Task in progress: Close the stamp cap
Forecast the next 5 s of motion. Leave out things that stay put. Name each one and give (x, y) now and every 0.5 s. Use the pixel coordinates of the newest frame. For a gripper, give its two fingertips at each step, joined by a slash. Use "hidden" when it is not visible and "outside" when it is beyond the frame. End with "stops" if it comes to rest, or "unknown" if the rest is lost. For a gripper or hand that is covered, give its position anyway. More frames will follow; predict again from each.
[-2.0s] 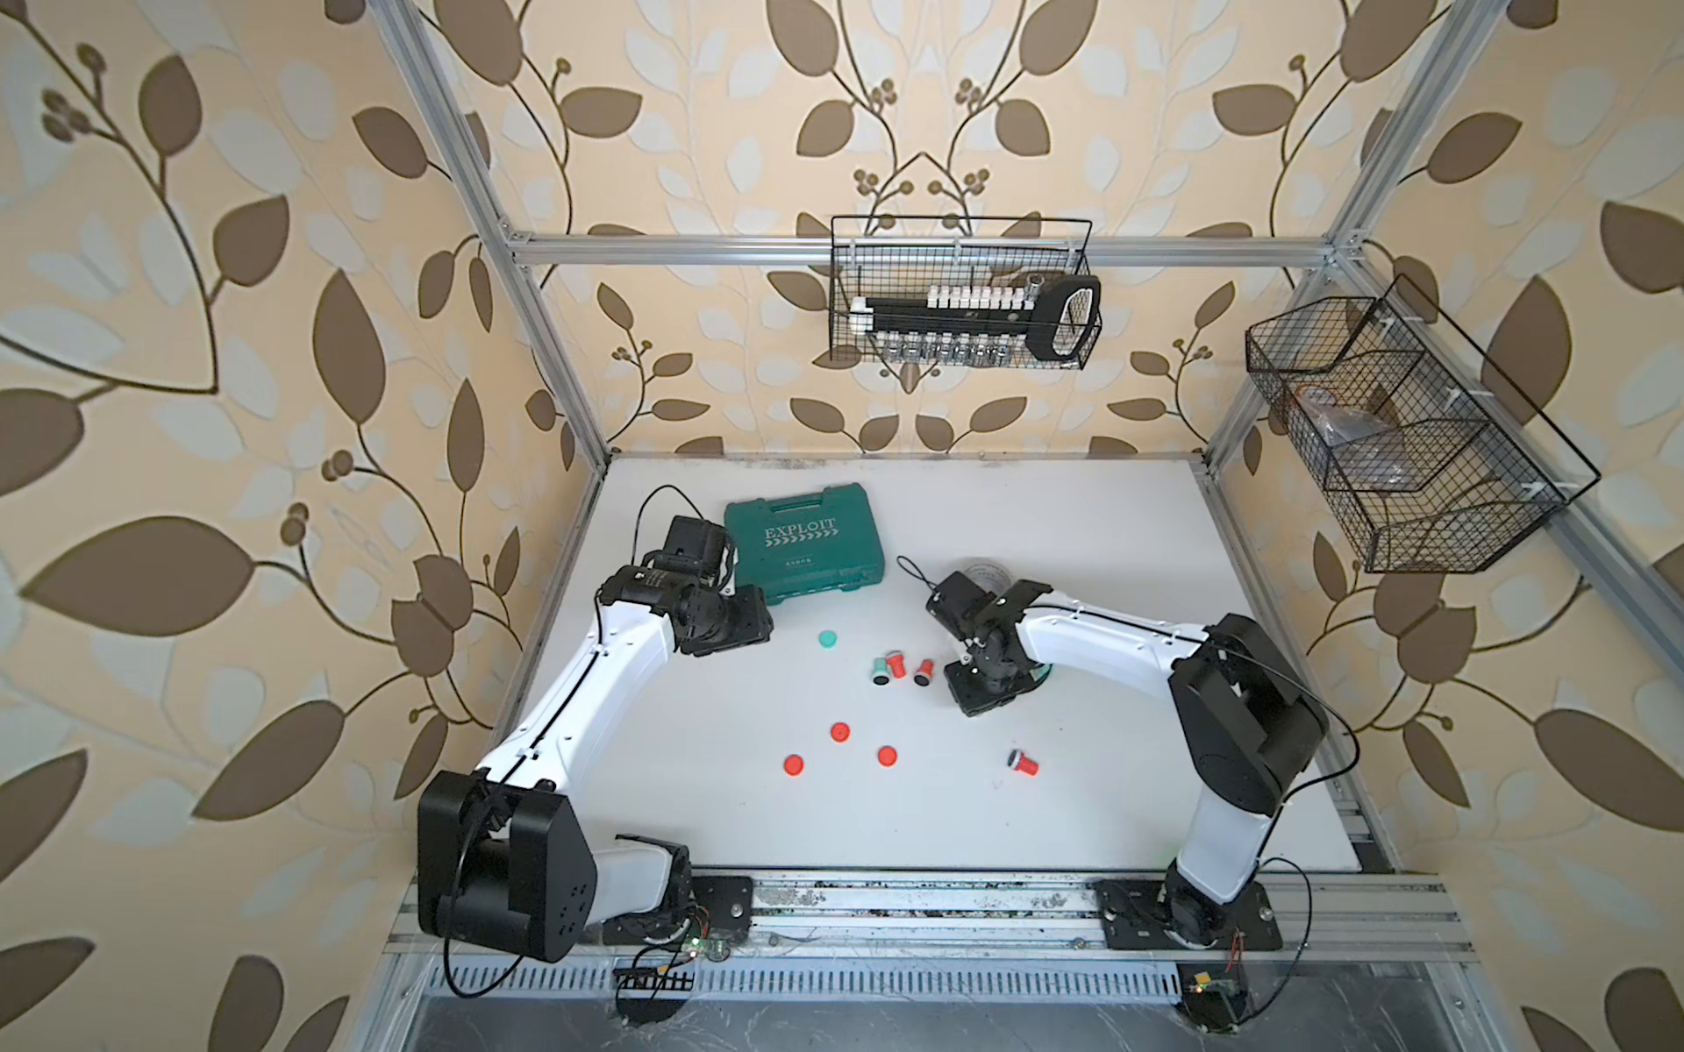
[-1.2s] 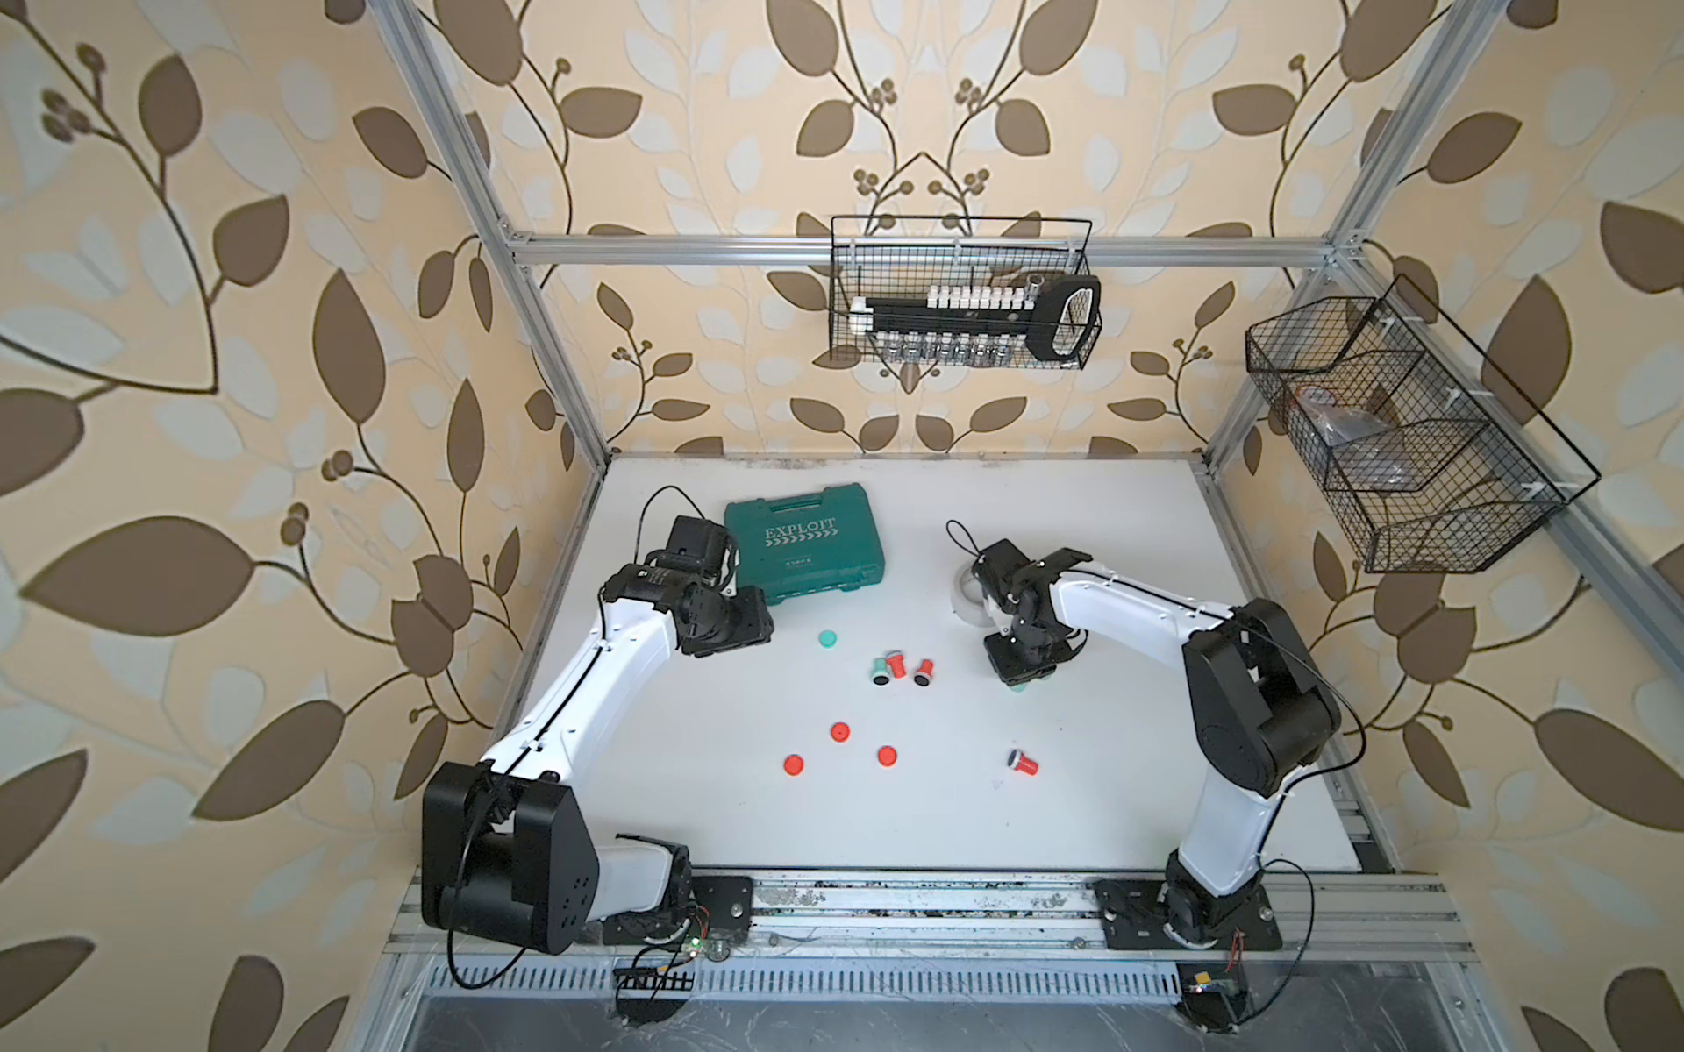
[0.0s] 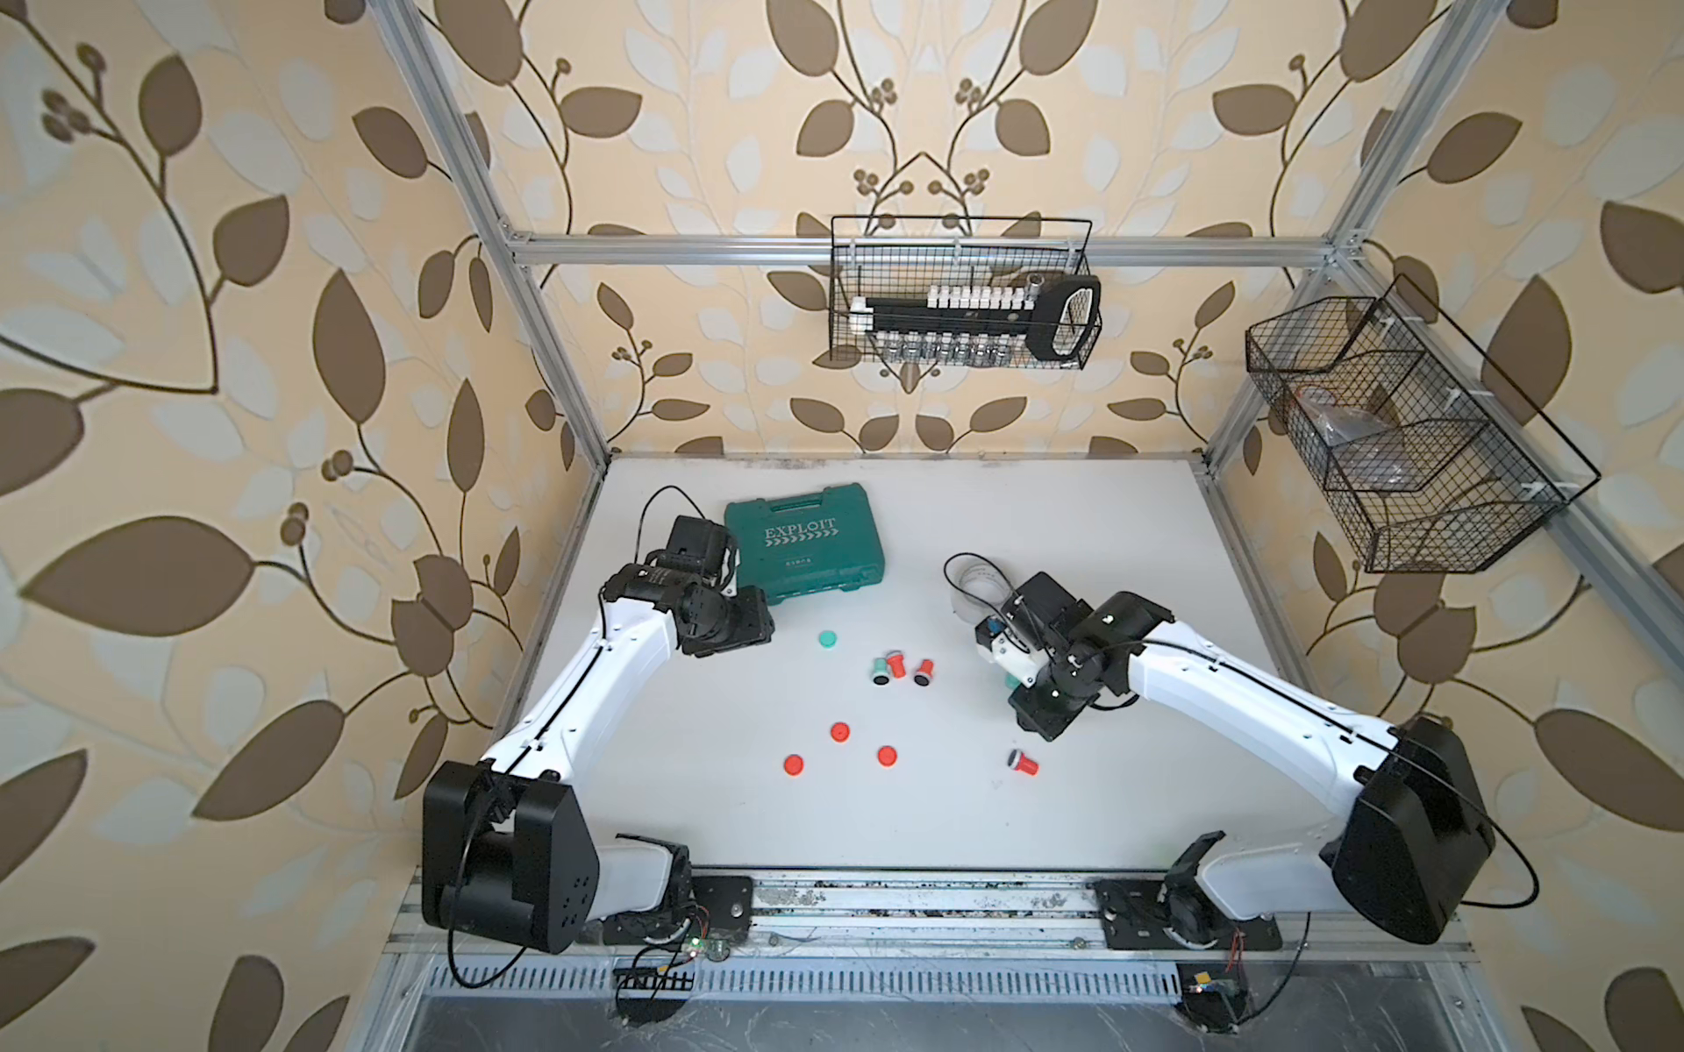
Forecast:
small red stamp: (1024, 763) (1024, 763) (1024, 763) hidden hidden (866, 655) hidden hidden hidden hidden hidden
robot's left gripper: (734, 635)/(771, 627) (734, 635)/(771, 627) (734, 635)/(771, 627) (734, 635)/(771, 627) (736, 635)/(773, 626) (770, 639)/(803, 628) (828, 667)/(864, 656) (749, 644)/(787, 634) (724, 661)/(761, 647) (643, 755)/(680, 703) (583, 830)/(599, 766)
robot's right gripper: (1026, 723)/(1037, 712) (1034, 753)/(1040, 736) (1024, 765)/(1031, 746) (1025, 774)/(1031, 759) (1023, 760)/(1025, 754) (1005, 739)/(1007, 734) (989, 723)/(991, 719) (990, 710)/(991, 706) (992, 707)/(994, 702) (990, 709)/(992, 704) (985, 722)/(987, 716)

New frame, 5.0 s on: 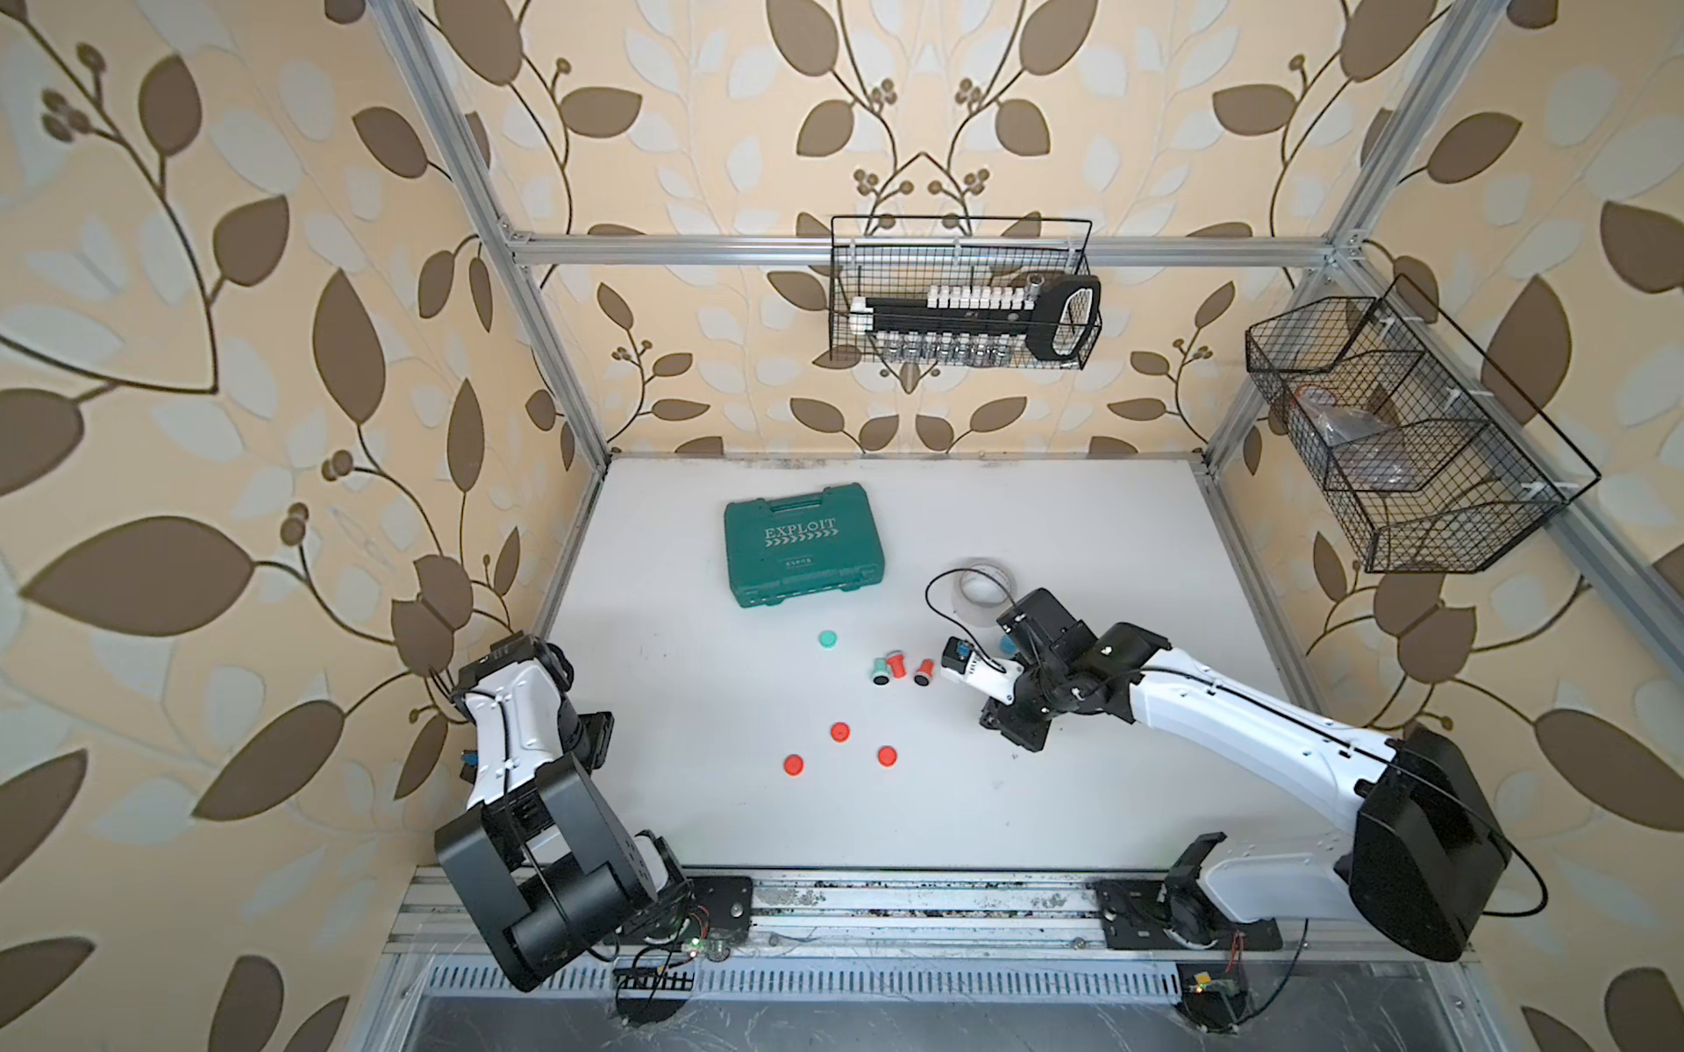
robot's left gripper: (583, 830)/(599, 766) (582, 880)/(577, 820) (581, 898)/(564, 843) (561, 890)/(549, 844) (578, 846)/(571, 801) (595, 796)/(604, 748) (632, 828)/(646, 778) (643, 799)/(659, 760) (659, 782)/(669, 760) (650, 783)/(663, 759) (655, 766)/(665, 750)
robot's right gripper: (985, 722)/(987, 716) (977, 743)/(979, 737) (965, 772)/(965, 764) (967, 775)/(967, 767) (967, 775)/(968, 767) (974, 736)/(976, 727) (974, 721)/(977, 711) stops

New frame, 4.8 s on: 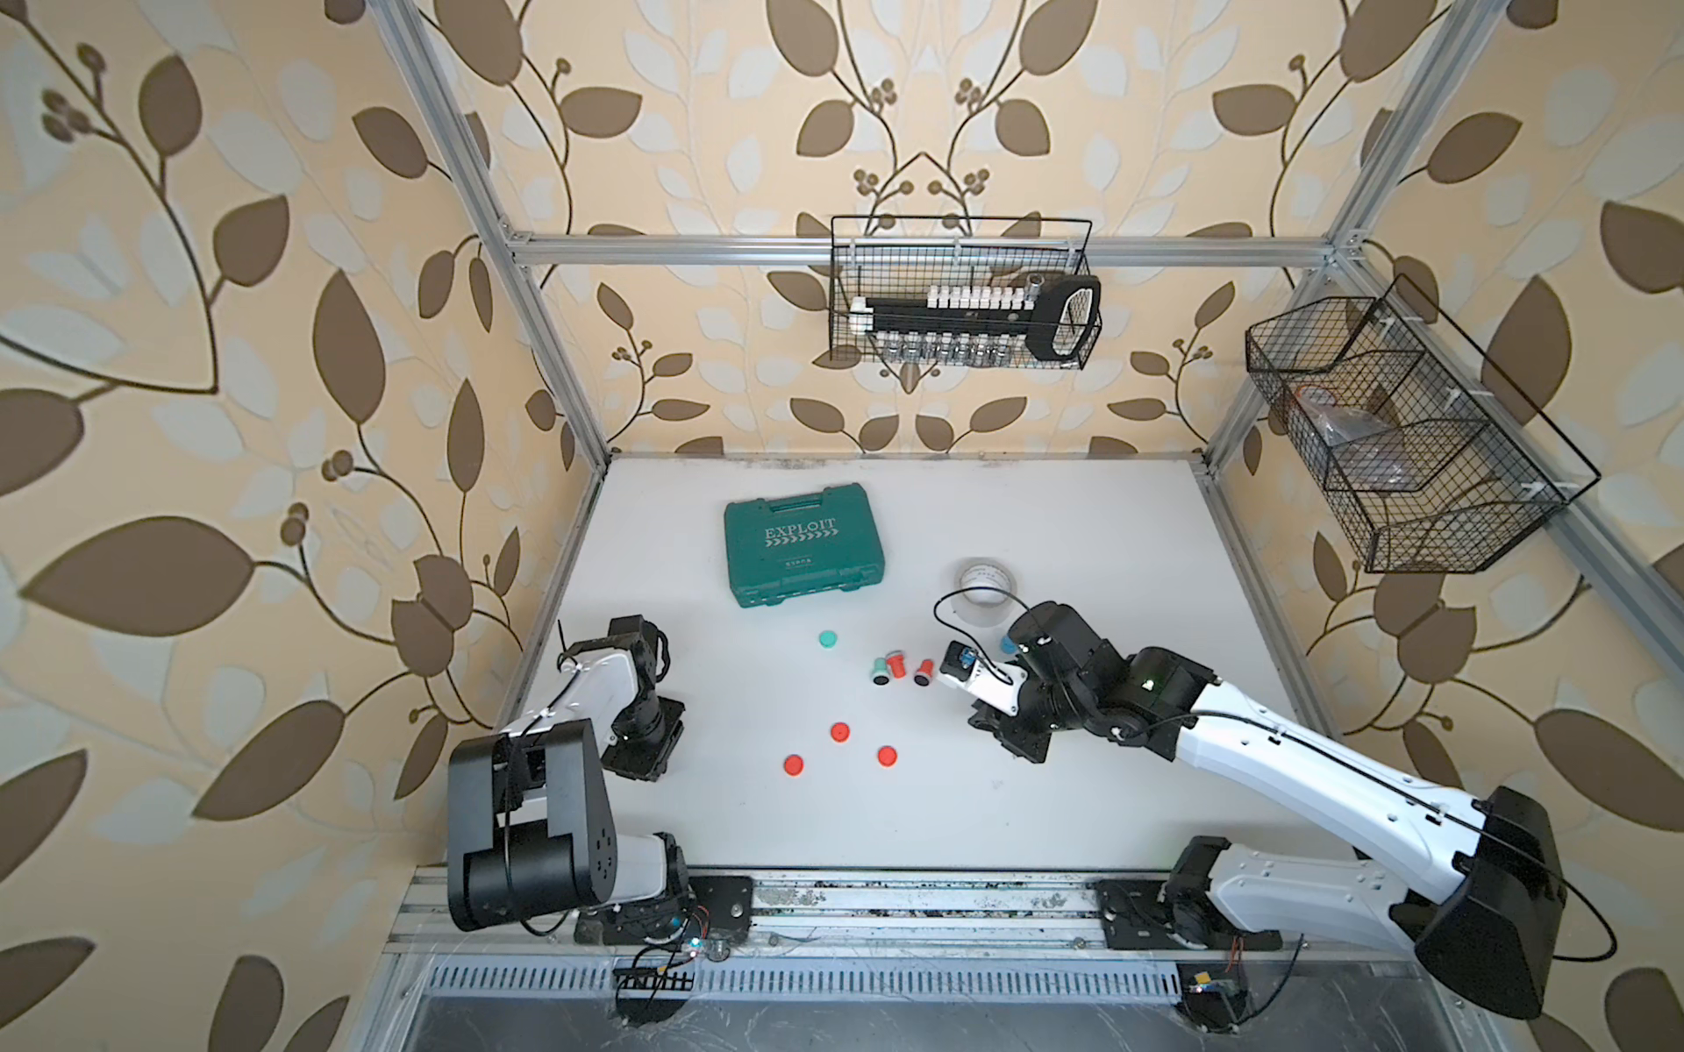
small red stamp: hidden hidden hidden (921, 715) (919, 719) (916, 723) (909, 723) (908, 723) (942, 696) (981, 672) (1011, 648)
robot's left gripper: (653, 778)/(662, 760) (713, 695)/(728, 684) (841, 660)/(857, 664) (914, 706)/(919, 724) (921, 715)/(924, 736) (922, 722)/(924, 743) (919, 721)/(920, 742) (915, 719)/(916, 741) (916, 684)/(924, 735) (917, 650)/(948, 680) (943, 643)/(975, 656)
robot's right gripper: (973, 721)/(976, 711) (979, 699)/(983, 691) (1005, 647)/(1011, 644) (986, 663)/(992, 663) (939, 717)/(948, 719) (919, 717)/(925, 720) (915, 723)/(920, 726) (913, 724)/(916, 726) (939, 697)/(941, 698) (976, 680)/(979, 681) (1016, 647)/(1018, 645)

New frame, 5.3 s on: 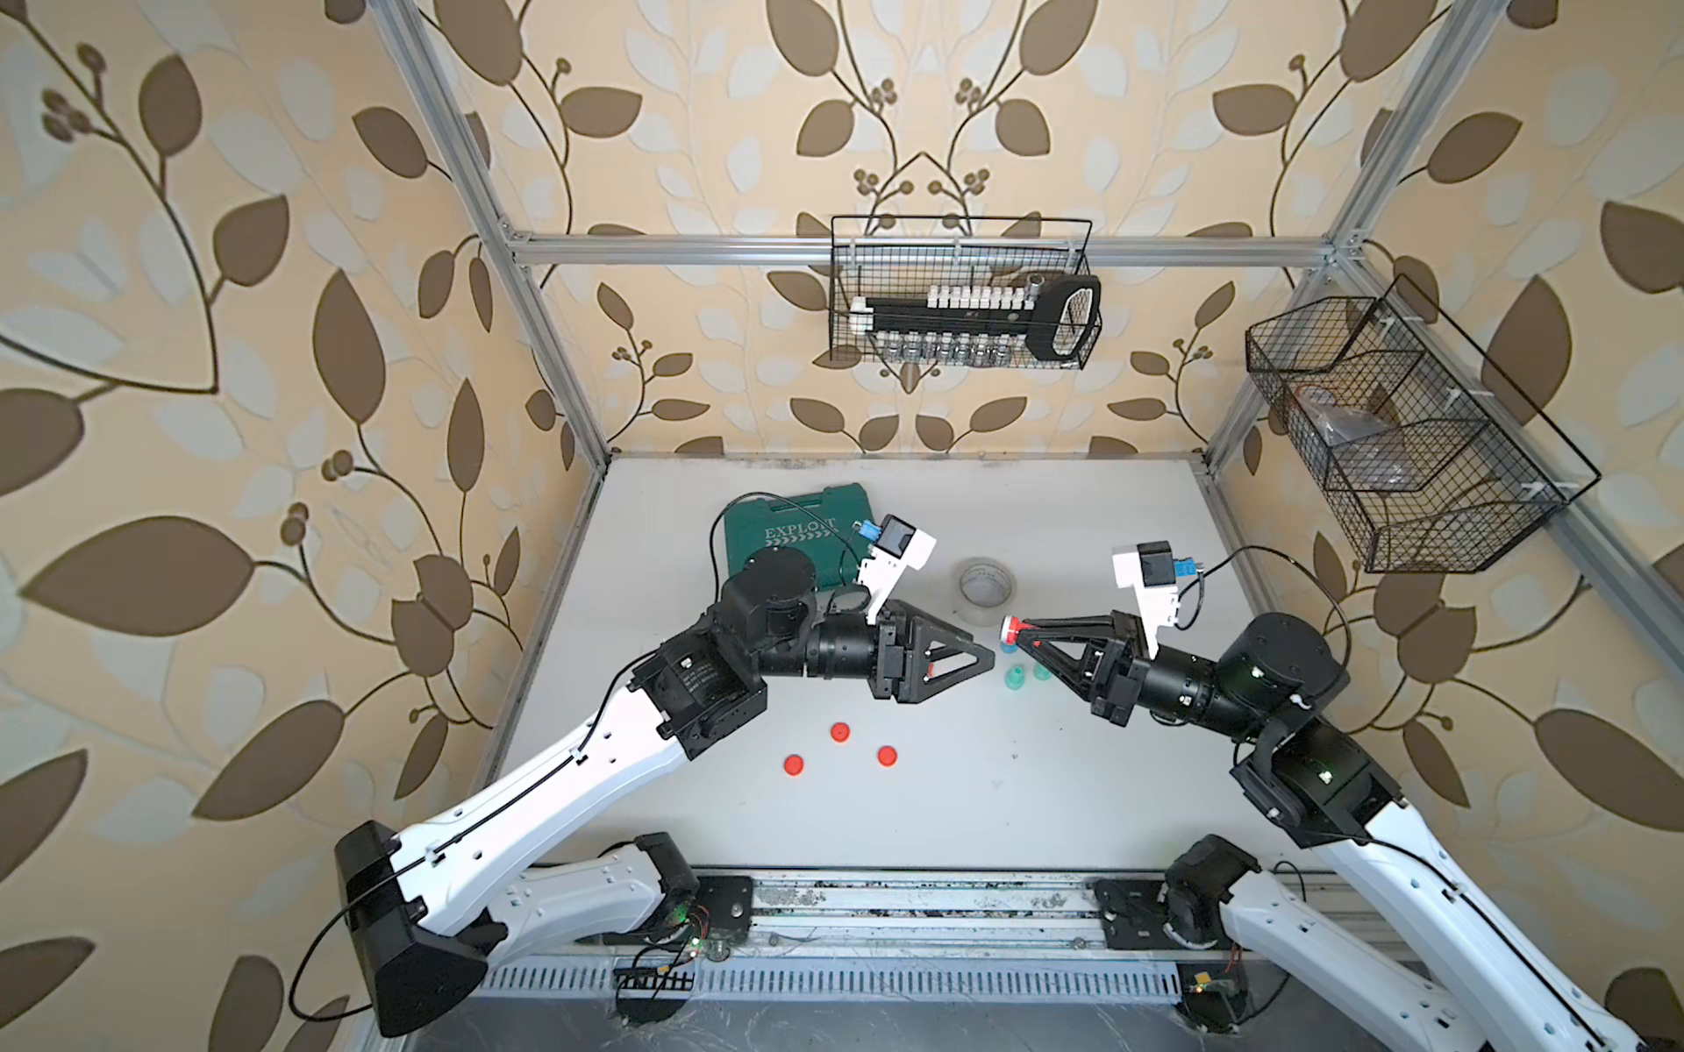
robot's left gripper: (971, 639)/(991, 656) (998, 628)/(1009, 645) (1022, 652)/(1029, 668) (1021, 652)/(1027, 667) (1020, 656)/(1025, 666) (1020, 657)/(1024, 665) (1026, 657)/(1030, 666) (1026, 655)/(1030, 664) (977, 636)/(1004, 673) (837, 572)/(884, 593) (818, 588)/(867, 613)
robot's right gripper: (1020, 635)/(1021, 631) (1031, 649)/(1031, 642) (1028, 656)/(1027, 648) (1028, 660)/(1028, 653) (1028, 662)/(1027, 654) (1028, 662)/(1027, 653) (1029, 663)/(1029, 650) (1029, 659)/(1028, 651) (1027, 660)/(1028, 653) (1038, 657)/(1041, 652) (1047, 659)/(1050, 654)

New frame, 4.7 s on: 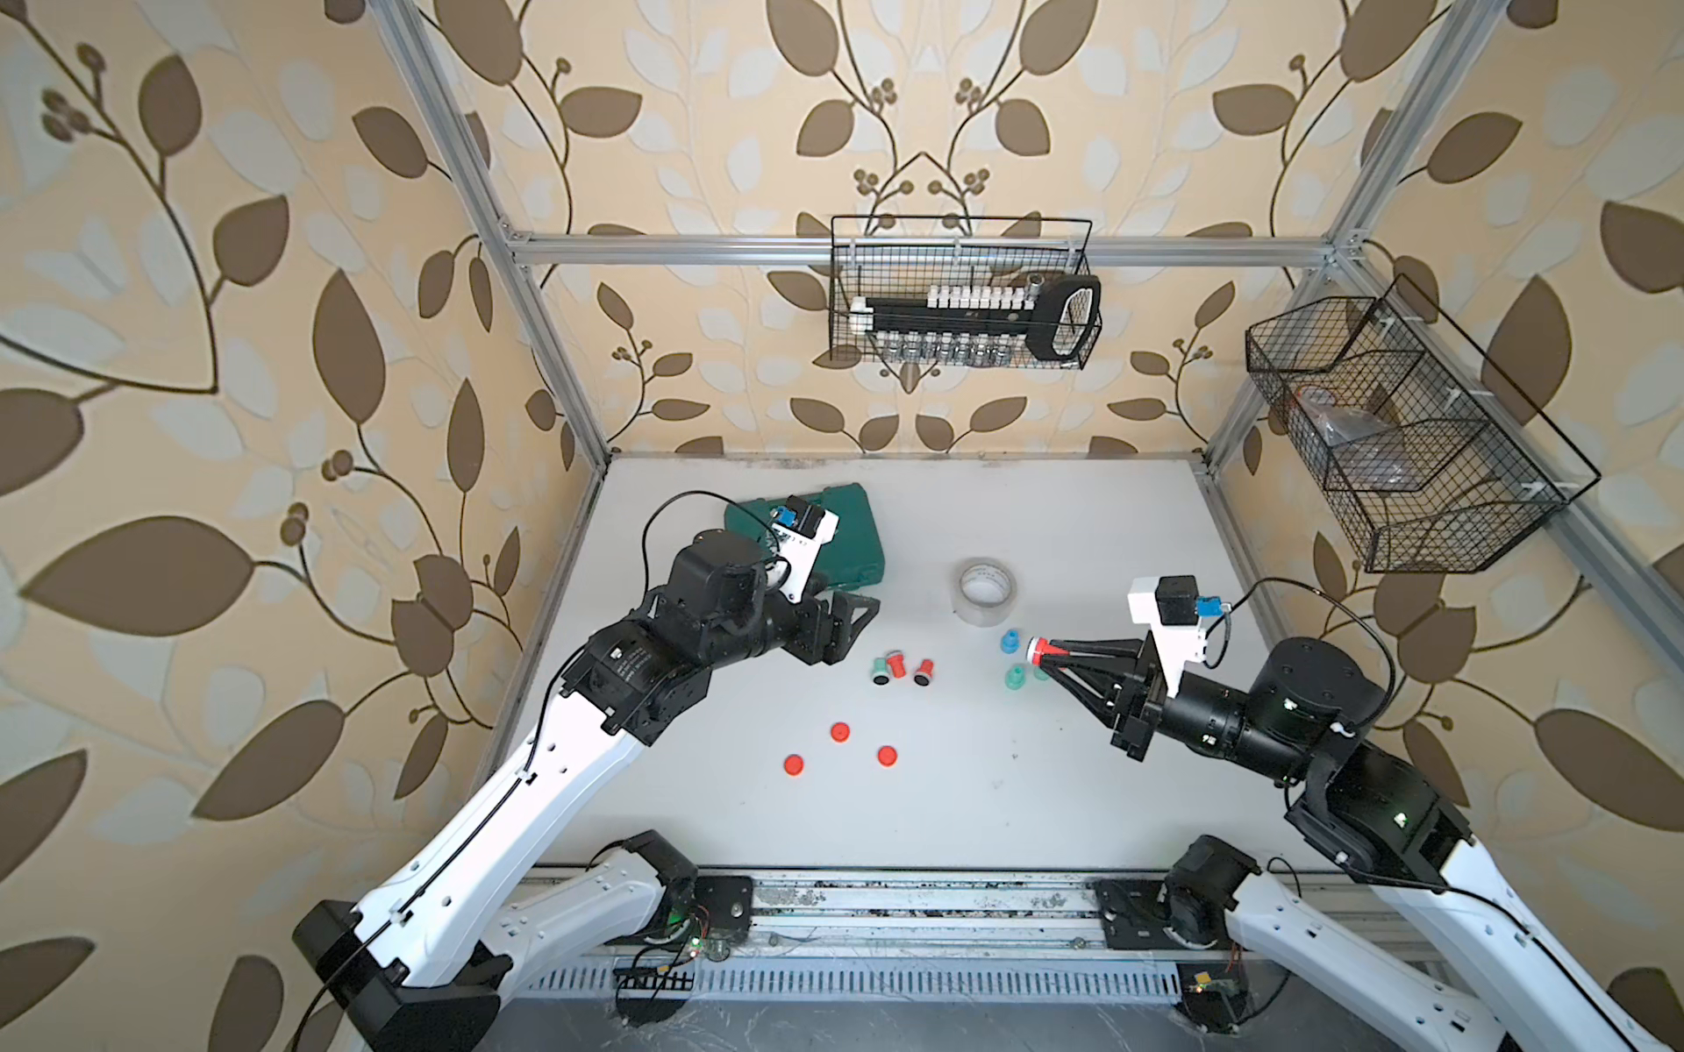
small red stamp: (1042, 652) (1032, 657) (1023, 662) (1006, 684) (1007, 697) (997, 693) (982, 699) (973, 716) (983, 708) (1004, 699) (1012, 701)
robot's left gripper: (828, 581)/(876, 605) (817, 592)/(866, 617) (797, 594)/(848, 616) (735, 592)/(792, 595) (720, 605)/(778, 601) (721, 629)/(778, 626) (771, 664)/(821, 662) (804, 677)/(843, 678) (856, 726)/(878, 732) (879, 741)/(889, 745) (888, 755)/(894, 757)
robot's right gripper: (1044, 656)/(1047, 651) (1048, 660)/(1051, 655) (1027, 664)/(1030, 659) (1001, 688)/(1004, 682) (1010, 704)/(1013, 697) (1005, 692)/(1008, 687) (981, 699)/(985, 695) (965, 725)/(970, 722) (983, 708)/(988, 705) (1006, 698)/(1011, 696) (1013, 702)/(1018, 700)

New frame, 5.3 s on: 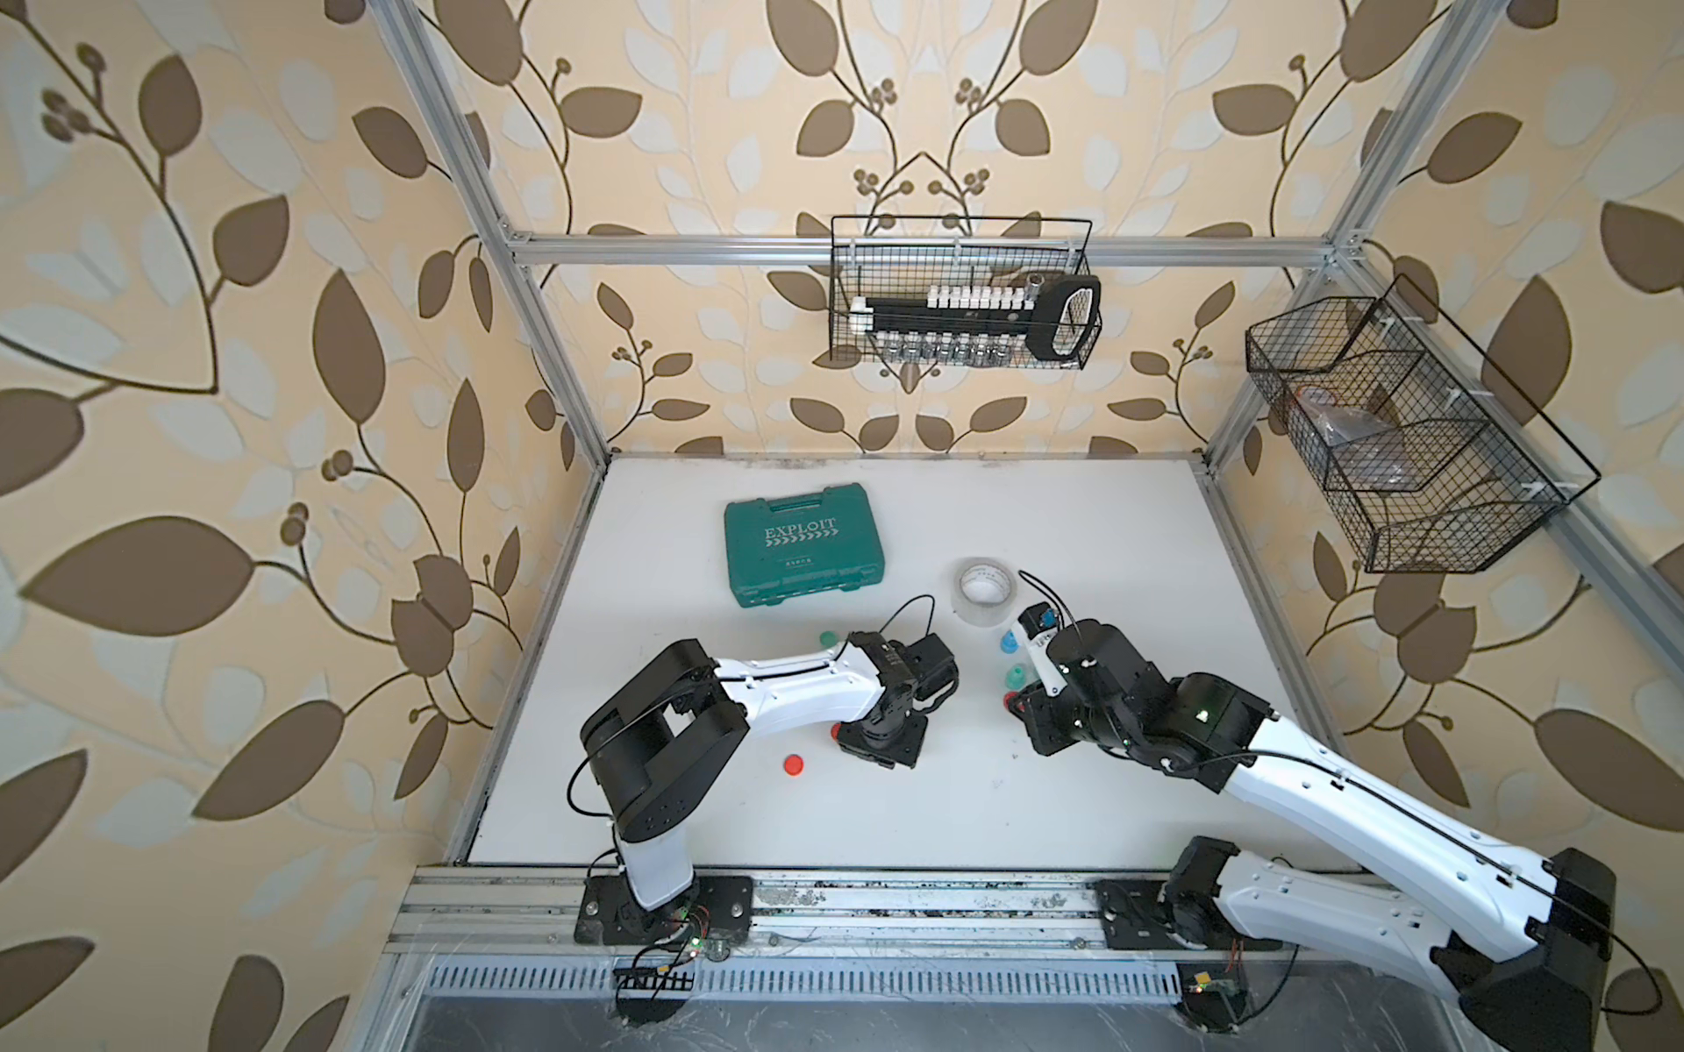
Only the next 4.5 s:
small red stamp: (1016, 705) (1030, 699) (1055, 697) (1029, 703) (989, 710) hidden hidden hidden hidden hidden
robot's left gripper: (884, 757)/(888, 758) (894, 753)/(900, 756) (940, 751)/(946, 754) (937, 731)/(943, 734) (815, 654)/(826, 655) (789, 644)/(803, 646) stops
robot's right gripper: (1015, 704)/(1021, 701) (1023, 700)/(1029, 698) (1058, 696)/(1064, 695) (1054, 701)/(1060, 700) (991, 711)/(997, 709) (949, 738)/(955, 736) (937, 749)/(942, 746) stops

